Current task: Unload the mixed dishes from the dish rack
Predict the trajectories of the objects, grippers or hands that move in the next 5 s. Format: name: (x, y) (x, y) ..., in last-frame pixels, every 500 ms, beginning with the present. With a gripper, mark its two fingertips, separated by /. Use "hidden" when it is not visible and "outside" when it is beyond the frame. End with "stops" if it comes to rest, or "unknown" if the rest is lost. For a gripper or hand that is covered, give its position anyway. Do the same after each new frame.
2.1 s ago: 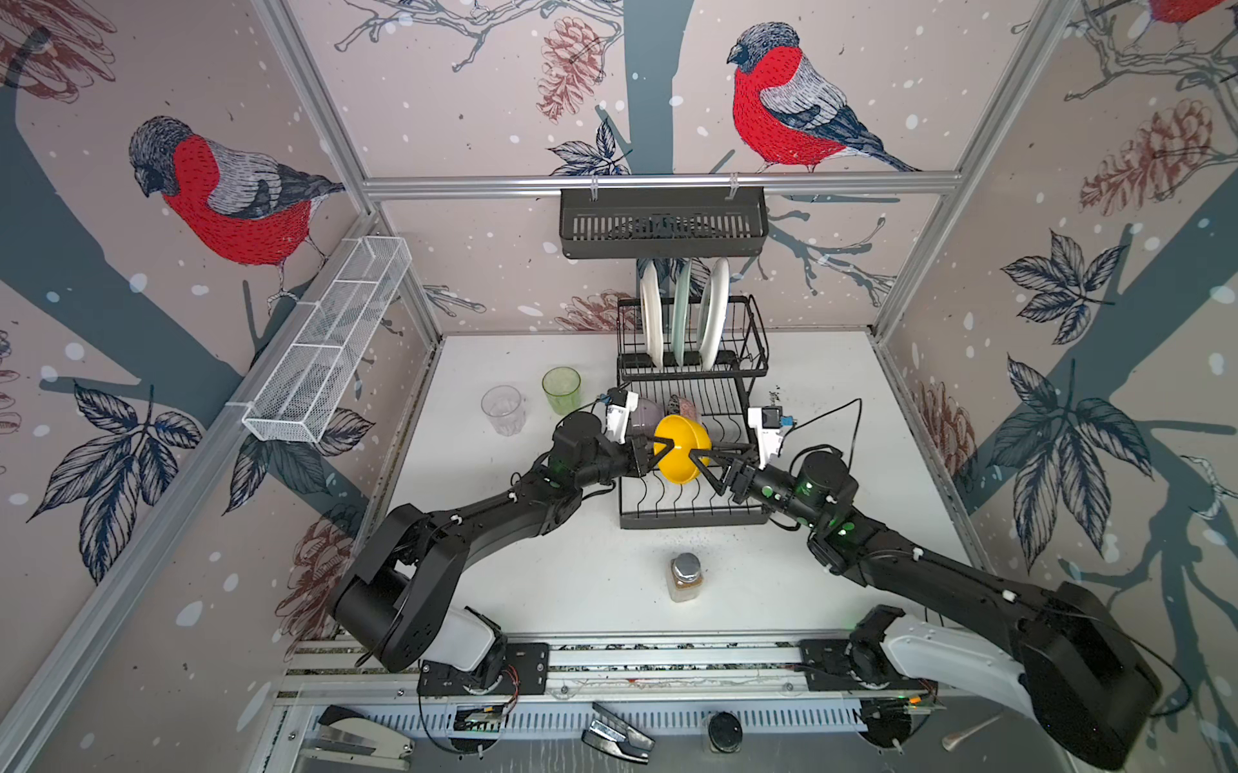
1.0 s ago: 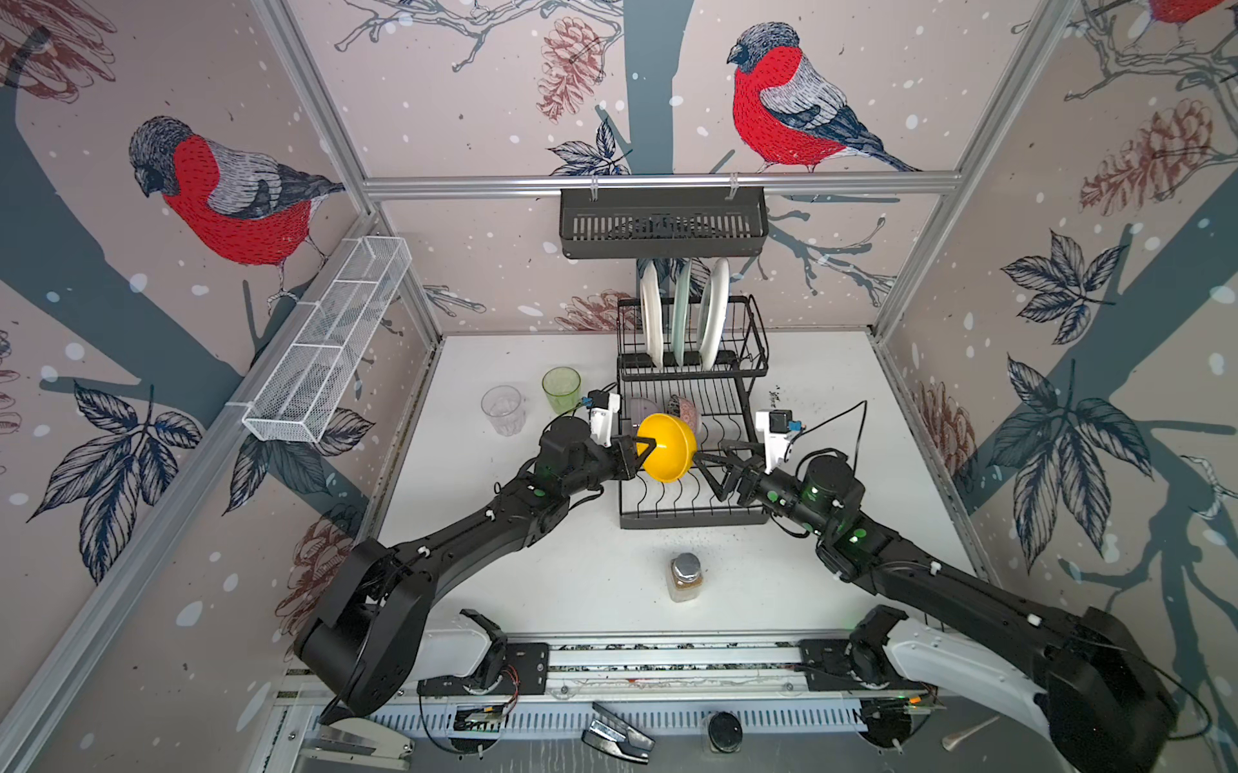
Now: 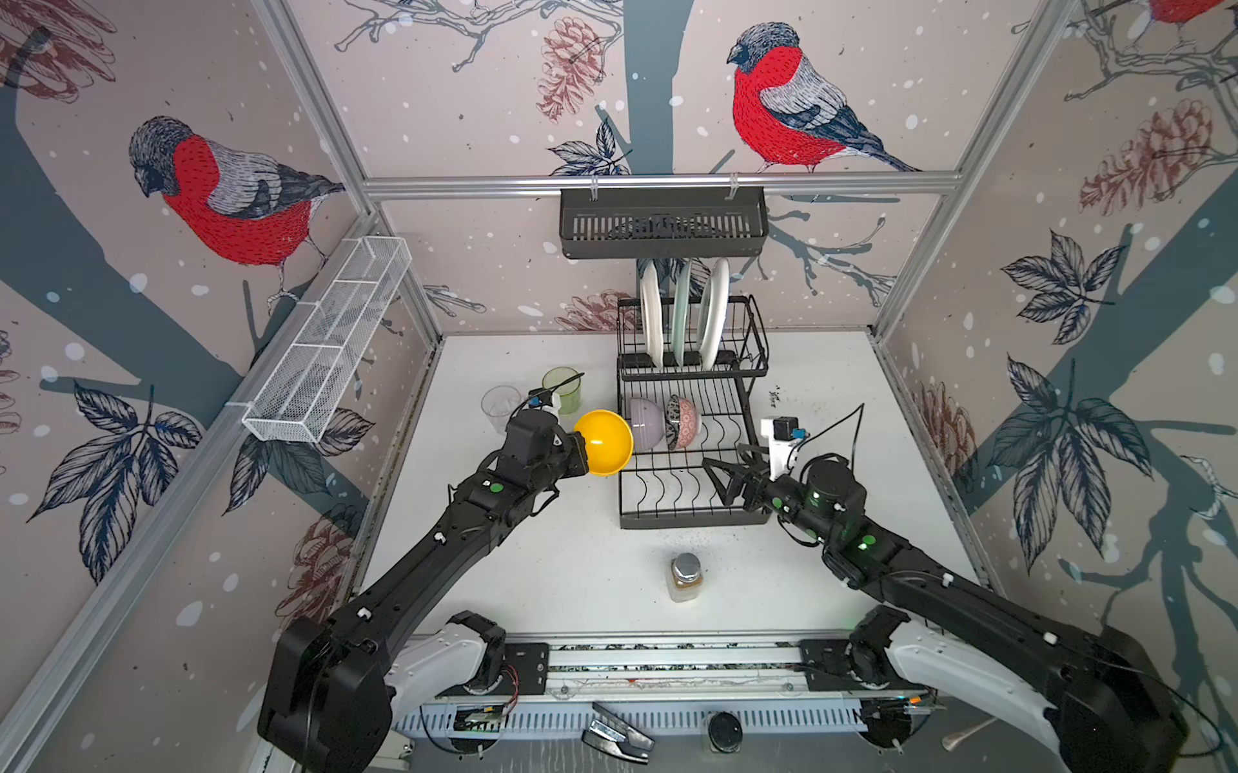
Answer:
yellow bowl: (602, 443) (564, 452) (553, 460) (547, 466) stops
robot's left gripper: (580, 441)/(584, 441) (539, 458)/(543, 457) (522, 470)/(525, 468) (522, 476)/(526, 475) (505, 479)/(545, 460) (503, 458)/(546, 439) (532, 432)/(574, 419) (560, 451)/(599, 443) stops
robot's right gripper: (704, 460)/(734, 447) (710, 461)/(742, 448) (710, 464)/(742, 453) (716, 464)/(749, 454) (716, 465)/(748, 456) (710, 462)/(742, 455) (699, 460)/(730, 455) (694, 462)/(725, 457) (689, 456)/(720, 453) (677, 451)/(710, 447) (679, 435)/(710, 431)

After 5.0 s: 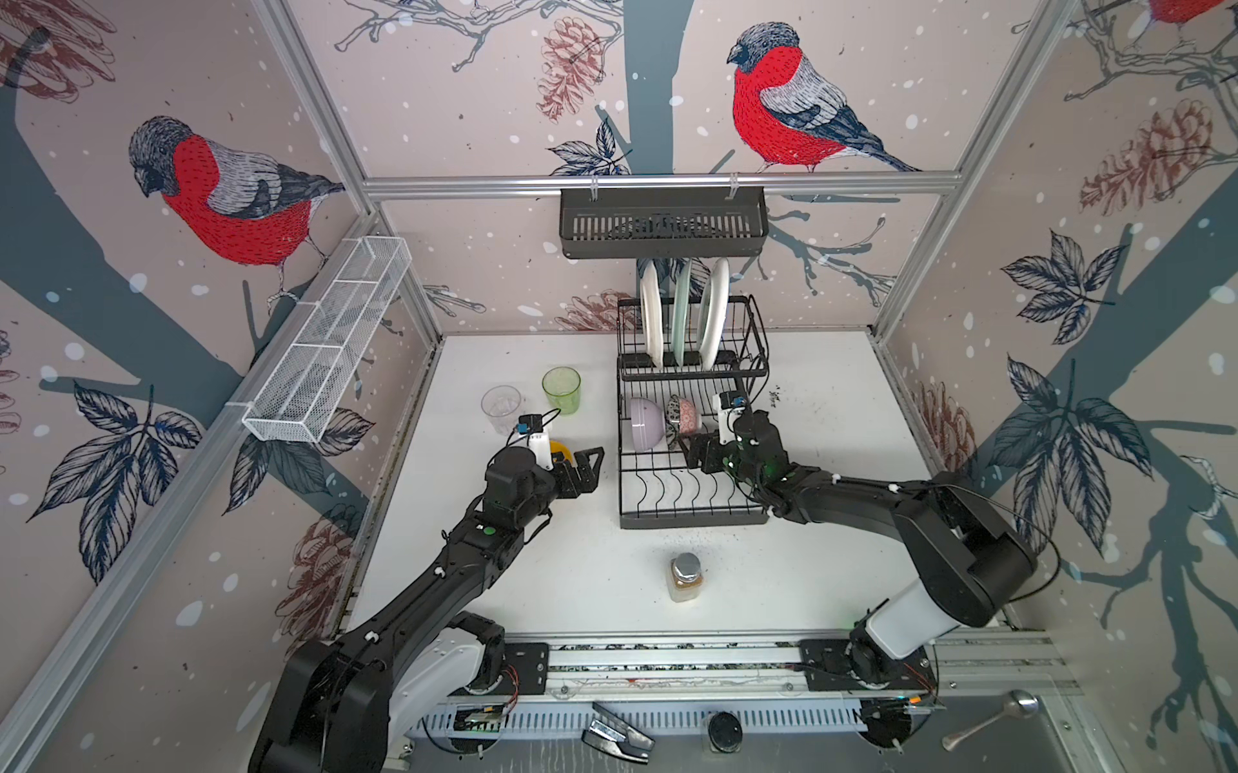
robot's left gripper: (564, 455)/(602, 451) (565, 455)/(603, 453) (566, 457)/(604, 454) (566, 457)/(604, 454) (566, 458)/(604, 455) (566, 457)/(604, 454) (567, 458)/(605, 455) (567, 458)/(605, 455) (571, 458)/(608, 455) (593, 450)/(629, 448) (625, 445)/(654, 444)

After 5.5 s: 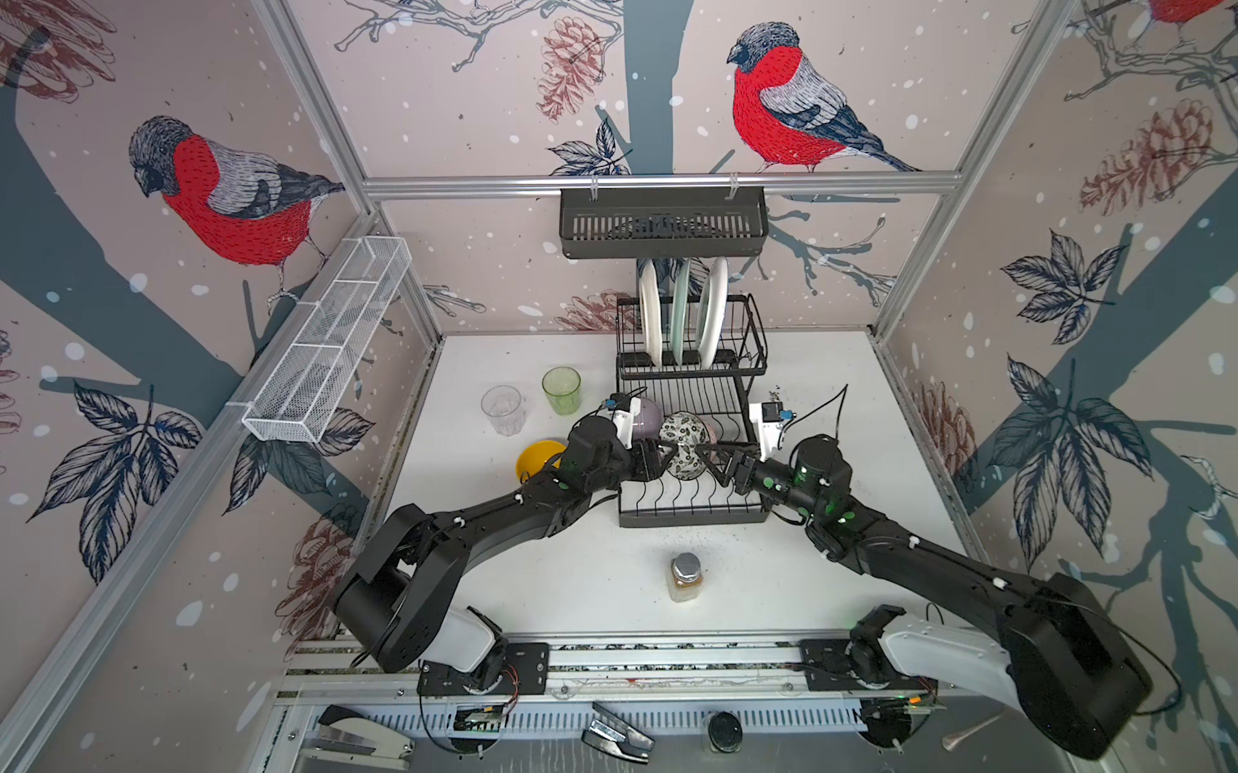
pink bowl with black-and-white patterned interior: (685, 446) (685, 446) (689, 448) (683, 450) (673, 451) (661, 451) (630, 443) (570, 438) (552, 450) (548, 459) (544, 461)
robot's left gripper: (659, 448)/(678, 448) (669, 448)/(677, 448) (673, 445)/(675, 445) (666, 447)/(669, 447) (654, 446)/(657, 446) (641, 445)/(644, 445) (608, 440)/(611, 440) (543, 446)/(546, 444) (527, 461)/(530, 460) (521, 468)/(524, 467) (514, 473)/(520, 471)

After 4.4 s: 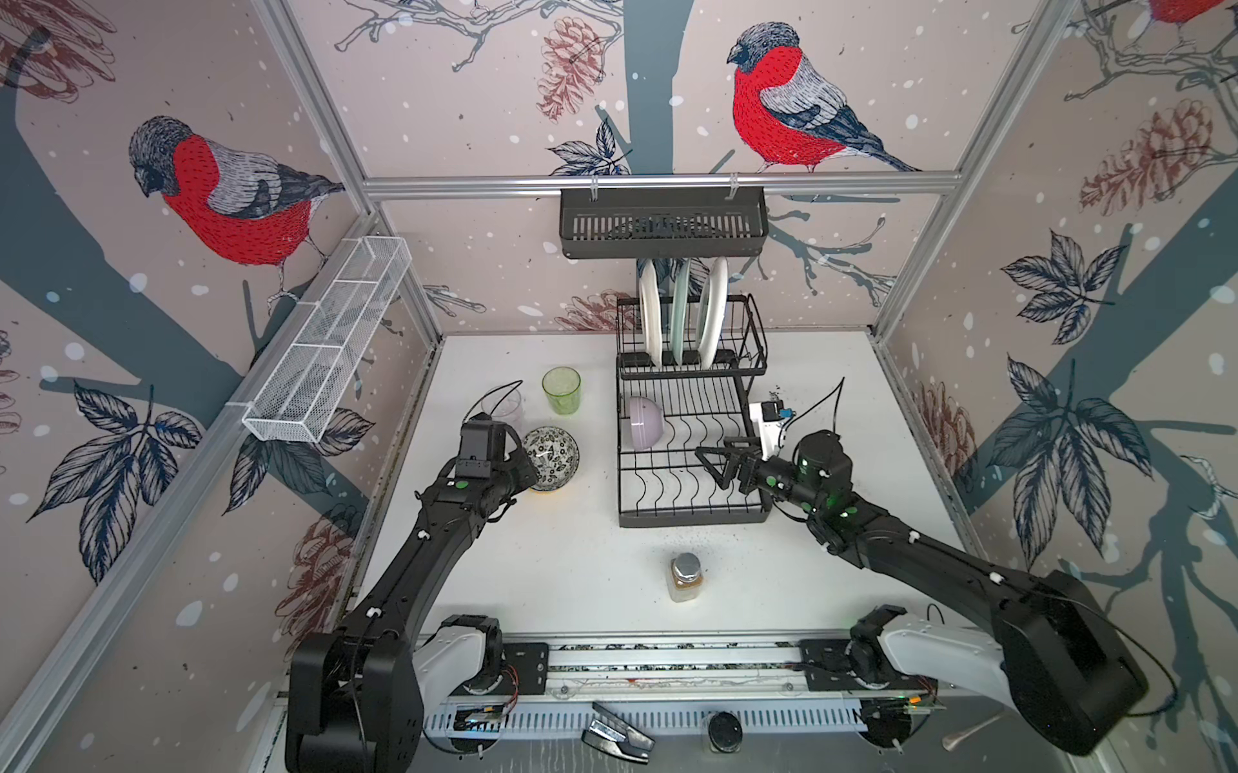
robot's left gripper: (522, 469)/(525, 467) (515, 474)/(518, 472) (498, 471)/(542, 452) (508, 461)/(550, 441) (537, 456)/(579, 443) (541, 460)/(587, 454) (543, 461)/(589, 456) stops
robot's right gripper: (698, 449)/(722, 440) (698, 451)/(721, 441) (698, 451)/(721, 442) (687, 446)/(717, 438) (674, 450)/(706, 446) (672, 444)/(706, 444) (664, 443)/(697, 442) (648, 438)/(682, 435) (633, 432)/(667, 425) (628, 429)/(663, 422) (632, 422)/(661, 417)

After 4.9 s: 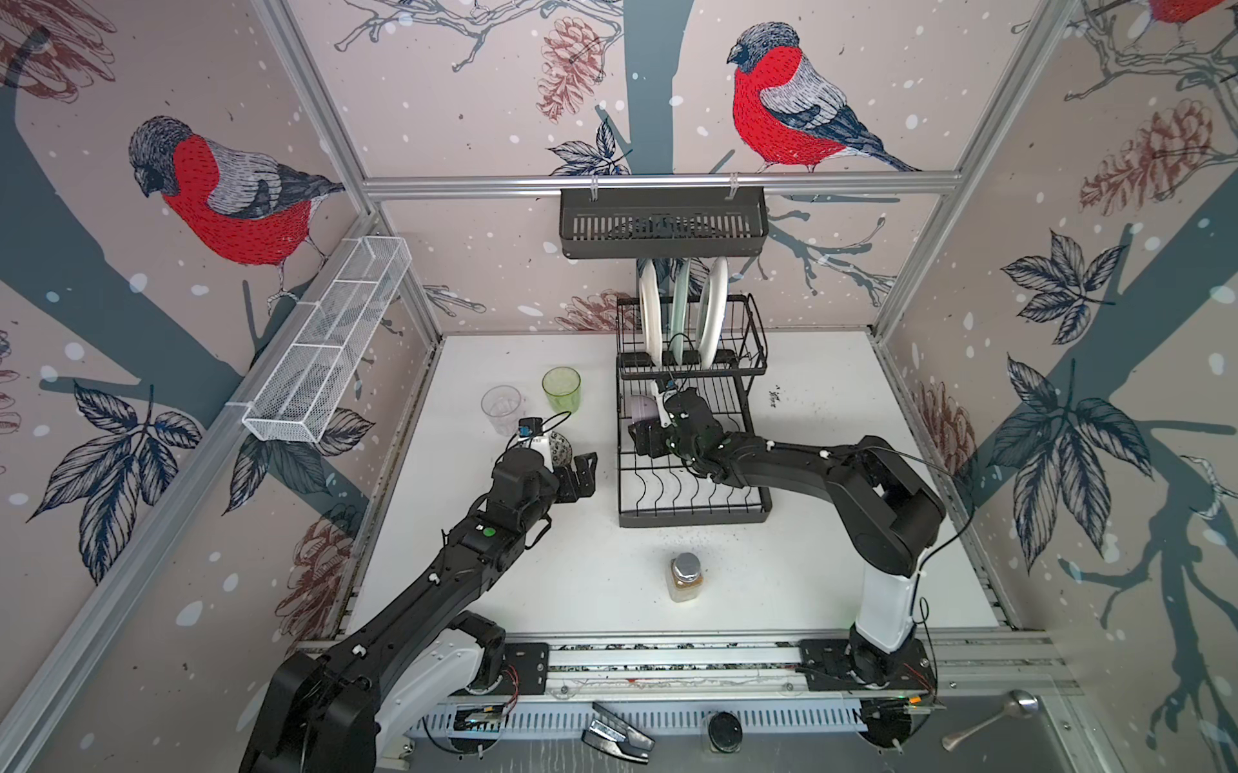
lavender bowl: (648, 421) (648, 419) (658, 423) (667, 430) (677, 441) (681, 447) (675, 444) (674, 444) (673, 444) (668, 446) (659, 449)
robot's left gripper: (552, 460)/(595, 456) (551, 461)/(595, 457) (552, 459)/(595, 456) (552, 460)/(595, 457) (555, 462)/(598, 459) (567, 466)/(607, 462) (607, 455)/(636, 453) (654, 445)/(667, 445) (658, 443)/(662, 443) (658, 449)/(661, 448) (650, 455)/(653, 455)
robot's right gripper: (631, 425)/(661, 419) (634, 422)/(662, 417) (640, 427)/(669, 421) (652, 431)/(681, 426) (663, 443)/(692, 440) (671, 456)/(696, 454) (674, 456)/(695, 450) (678, 461)/(697, 453) (674, 457)/(693, 449) (668, 461)/(694, 451) (673, 461)/(705, 451)

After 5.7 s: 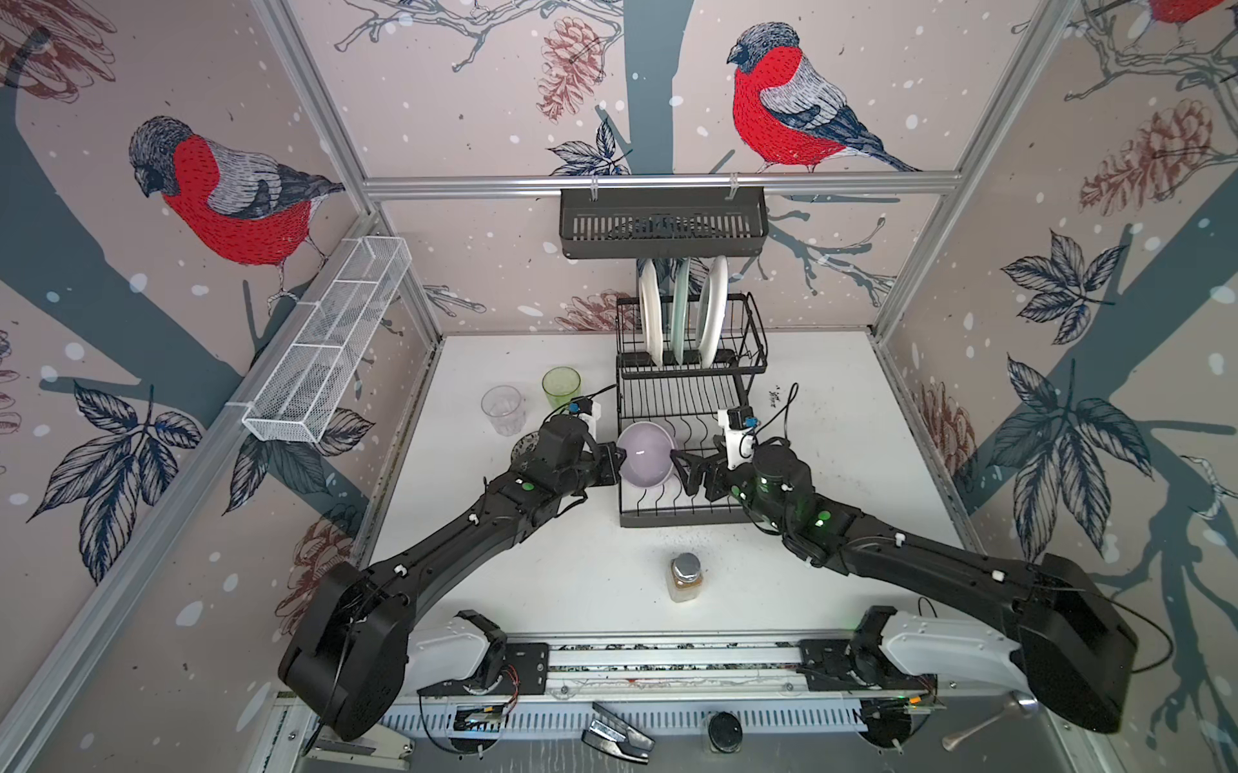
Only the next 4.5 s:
lavender bowl: (646, 452) (592, 437) (547, 433) (545, 443) stops
robot's left gripper: (622, 453)/(626, 453) (568, 438)/(572, 437) (517, 444)/(522, 442) (512, 452)/(528, 445) (497, 435)/(544, 416) (533, 404)/(581, 386) (572, 360)/(619, 351) (602, 331)/(642, 326) (628, 319)/(661, 317) (633, 316)/(667, 314)
robot's right gripper: (672, 450)/(710, 438) (684, 444)/(723, 434) (704, 438)/(741, 429) (716, 436)/(751, 430) (716, 430)/(751, 425) (725, 428)/(760, 425) (732, 432)/(767, 430) stops

